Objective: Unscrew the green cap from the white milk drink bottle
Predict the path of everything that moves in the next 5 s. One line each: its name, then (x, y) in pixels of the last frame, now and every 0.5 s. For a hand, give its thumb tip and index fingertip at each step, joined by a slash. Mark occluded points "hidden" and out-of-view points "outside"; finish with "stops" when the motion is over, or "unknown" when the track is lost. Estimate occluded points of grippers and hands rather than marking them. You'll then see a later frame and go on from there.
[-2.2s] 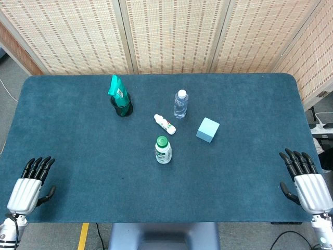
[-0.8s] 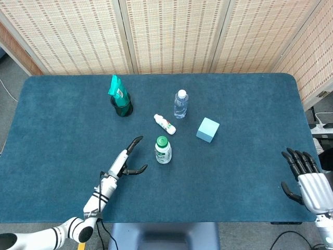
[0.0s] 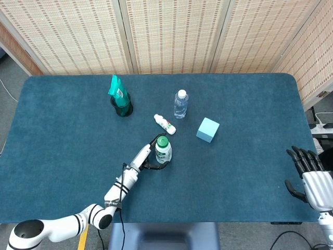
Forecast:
white milk drink bottle: (163, 152) (165, 151) (163, 152) (159, 156) (160, 157) (161, 158) (162, 158) stops
green bottle cap: (163, 141) (165, 142) (163, 143) (161, 148) (163, 149) (166, 150) (169, 151) (169, 153) (169, 151) (170, 151) (172, 151)
left robot hand: (169, 162)/(166, 134) (172, 159)/(170, 132) (170, 157)/(163, 137) (166, 162)/(159, 142) (167, 164)/(161, 145) (168, 164)/(163, 145) (170, 165)/(165, 146) stops
right robot hand: (286, 180)/(287, 150) (287, 181)/(287, 150) (277, 179)/(276, 149) (243, 169)/(235, 141) (212, 164)/(197, 142) (196, 164)/(180, 143) (186, 165)/(171, 144) (180, 168)/(165, 147) (179, 167)/(164, 147) (186, 163)/(171, 143) (184, 167)/(169, 147)

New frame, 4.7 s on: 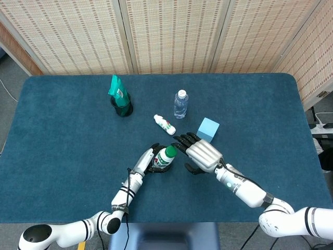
green bottle cap: (171, 152) (173, 151) (171, 151) (171, 151) (171, 152) (169, 157) (170, 158) (170, 158) (171, 156) stops
right robot hand: (185, 164)/(171, 144) (183, 169)/(168, 149) (187, 160)/(173, 143) (188, 158)/(174, 143) (186, 160)/(174, 146) (184, 163)/(172, 150) (185, 163)/(173, 150) (183, 166)/(172, 151) (179, 173)/(163, 154) (186, 167)/(172, 147) (183, 170)/(168, 150)

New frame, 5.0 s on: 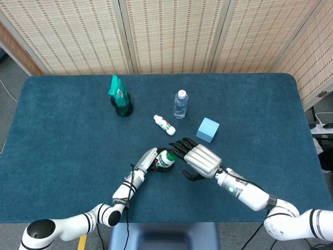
right robot hand: (183, 170)/(168, 150) (184, 165)/(168, 143) (187, 167)/(171, 147) (183, 173)/(167, 153) (182, 165)/(165, 143) (181, 162)/(165, 145) (183, 161)/(168, 146) (180, 162)/(165, 147) (181, 165)/(165, 151) (181, 166)/(165, 153) (191, 159)/(175, 137)

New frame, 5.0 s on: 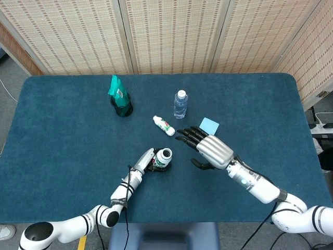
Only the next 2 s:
white milk drink bottle: (162, 159) (156, 162) (156, 167) (161, 158) (165, 150)
left robot hand: (169, 166)/(164, 149) (155, 170)/(158, 151) (150, 172)/(158, 146) (149, 167)/(159, 141) (132, 167)/(142, 143)
right robot hand: (191, 159)/(175, 137) (201, 162)/(185, 139) (208, 163)/(192, 140) (214, 165)/(198, 142) (238, 171)/(225, 146)

